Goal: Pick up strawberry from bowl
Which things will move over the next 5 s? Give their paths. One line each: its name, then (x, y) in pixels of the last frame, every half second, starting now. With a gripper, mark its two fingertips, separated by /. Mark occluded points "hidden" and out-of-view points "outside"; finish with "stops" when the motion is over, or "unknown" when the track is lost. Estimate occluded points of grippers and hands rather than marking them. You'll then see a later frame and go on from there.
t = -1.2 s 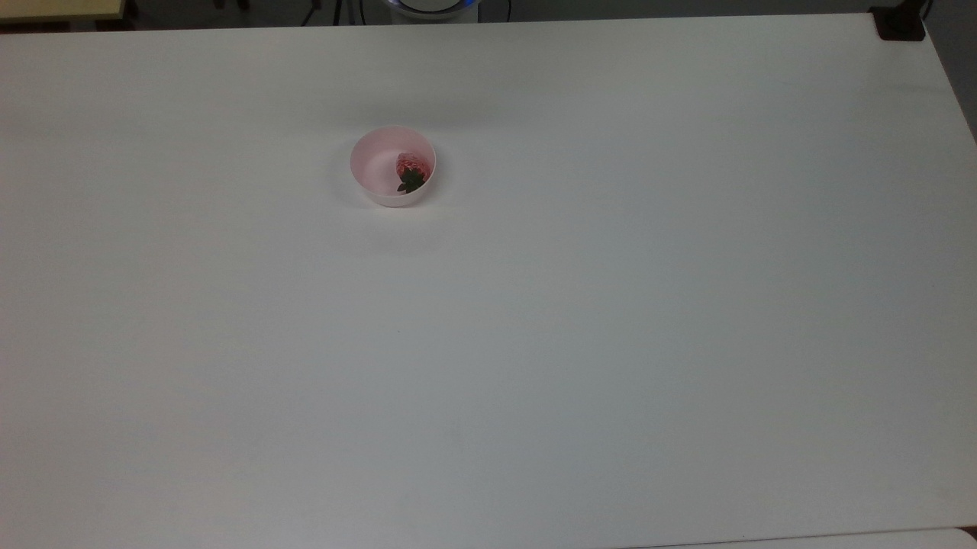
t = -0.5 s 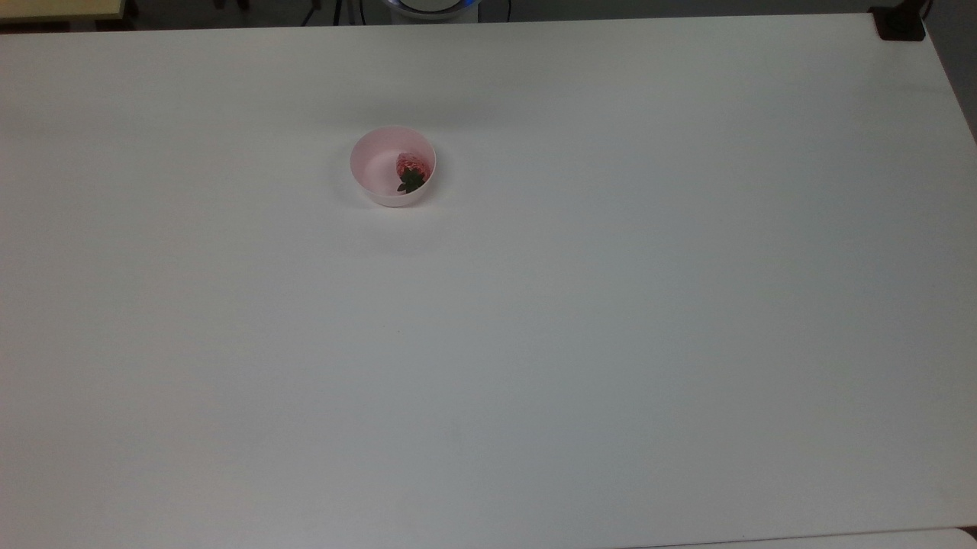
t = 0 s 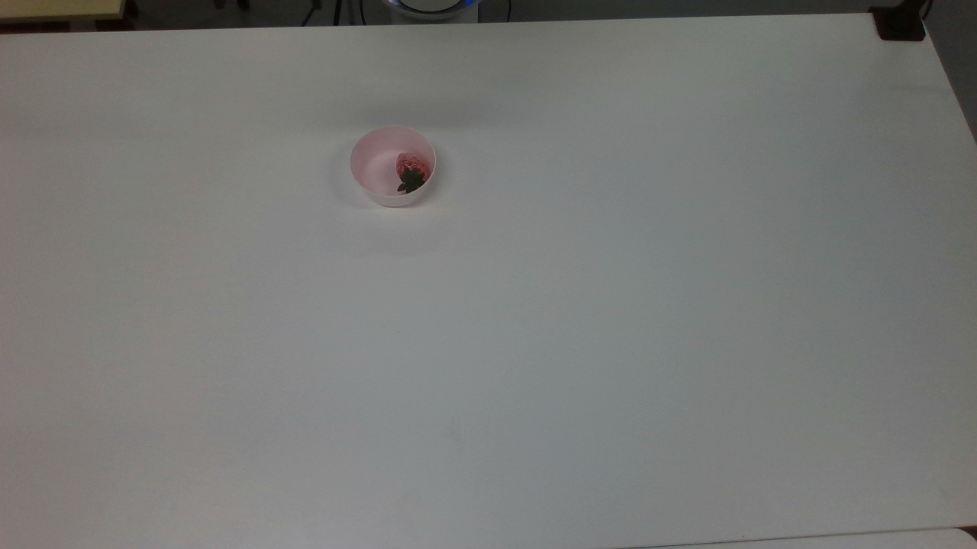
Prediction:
red toy strawberry: (412, 172) (412, 172) (412, 172) (412, 172) (412, 172) (412, 173) (411, 176) (407, 171) (384, 148) (287, 124) (228, 160)
gripper: (225, 2)/(313, 2) (240, 33)/(323, 18) (298, 71)/(369, 51) (364, 120)/(407, 110) (381, 160)/(423, 152) (384, 172)/(425, 165) (392, 184)/(432, 177) (397, 182)/(425, 178) (375, 150)/(404, 146) (273, 131)/(302, 126) (217, 169)/(246, 167)

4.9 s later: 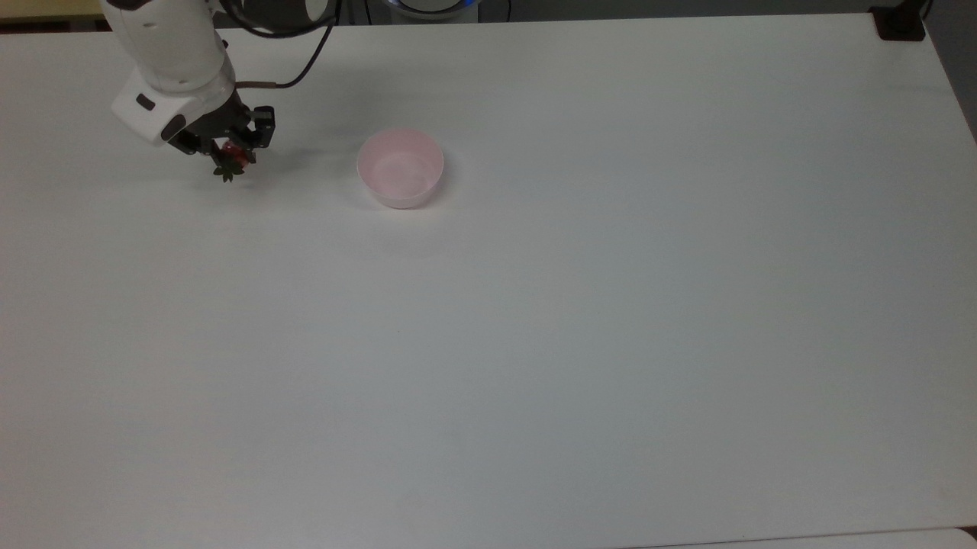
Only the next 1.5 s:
red toy strawberry: (234, 159) (203, 165) stops
gripper: (223, 167)/(252, 165) (188, 172)/(220, 169) (157, 170)/(225, 169) (197, 81)/(275, 91)

